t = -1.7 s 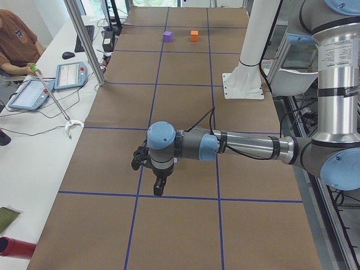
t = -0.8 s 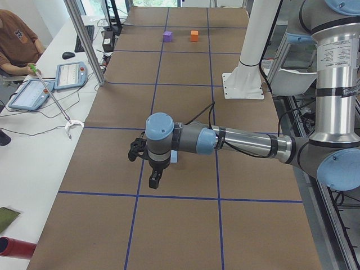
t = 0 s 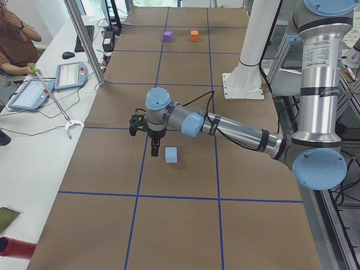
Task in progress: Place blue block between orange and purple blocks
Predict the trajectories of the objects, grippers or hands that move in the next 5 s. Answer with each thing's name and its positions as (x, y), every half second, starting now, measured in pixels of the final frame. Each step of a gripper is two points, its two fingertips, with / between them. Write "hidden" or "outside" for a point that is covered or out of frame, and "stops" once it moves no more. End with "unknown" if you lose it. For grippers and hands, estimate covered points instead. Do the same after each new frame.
light blue block: (171, 155) (171, 155) (171, 155) (171, 155) (171, 154) (173, 128) (174, 103) (175, 88) (175, 80) stops
robot's left gripper: (155, 155)/(157, 138) (163, 152)/(164, 137) (168, 155)/(169, 142) (169, 160)/(171, 147) (168, 165)/(169, 152) (171, 159)/(172, 150) (173, 117)/(173, 109) (173, 84)/(172, 78) (173, 79)/(172, 74) (173, 80)/(173, 75) (174, 83)/(175, 78)
robot's right gripper: (181, 0)/outside (181, 0)/outside (181, 0)/outside (181, 0)/outside (180, 0)/outside (180, 0)/outside (181, 0)/outside outside outside outside (162, 2)/outside

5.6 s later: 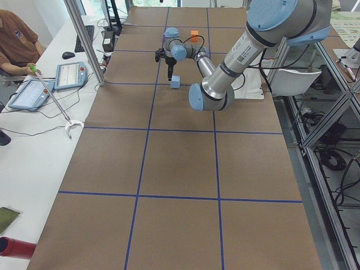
light blue block: (175, 82) (175, 82) (175, 82) (175, 82) (175, 82) (175, 82) (175, 82) (175, 76) (172, 55) (172, 44) (174, 38)
robot's left gripper: (170, 81)/(171, 73) (158, 81)/(160, 72) (146, 99)/(149, 88) (136, 115)/(141, 103) (131, 124)/(138, 112) (132, 126)/(139, 113) (134, 129)/(141, 116) (133, 140)/(141, 127) (138, 170)/(147, 154) (142, 187)/(151, 169) (143, 190)/(152, 172)
robot's right gripper: (161, 3)/(165, 0) (164, 10)/(167, 7) (171, 36)/(173, 30) (171, 66)/(173, 59) (174, 77)/(175, 69) (175, 83)/(176, 74) (175, 86)/(176, 77) (175, 83)/(175, 77) (172, 61)/(172, 57) (170, 36)/(170, 32) (174, 28)/(173, 24)

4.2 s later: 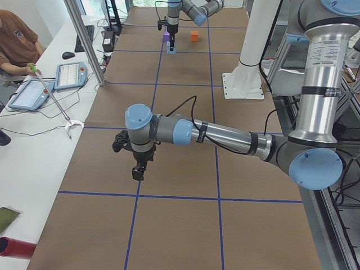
light blue block: (171, 48) (173, 42) (174, 36) (176, 32) (179, 35) stops
robot's left gripper: (141, 179)/(150, 161) (143, 190)/(152, 171) (143, 189)/(152, 171) (141, 188)/(150, 170) (141, 187)/(150, 169) (142, 188)/(151, 170) (142, 188)/(151, 170) (142, 188)/(151, 170) (143, 189)/(152, 171) (146, 193)/(156, 175) (149, 197)/(159, 179)
robot's right gripper: (171, 50)/(171, 46) (171, 31)/(171, 27) (175, 29)/(174, 25) (177, 35)/(177, 31) (179, 37)/(179, 33) (180, 38)/(180, 34) (180, 38)/(179, 31) (178, 25)/(178, 20) (180, 6)/(177, 0) outside (188, 2)/outside

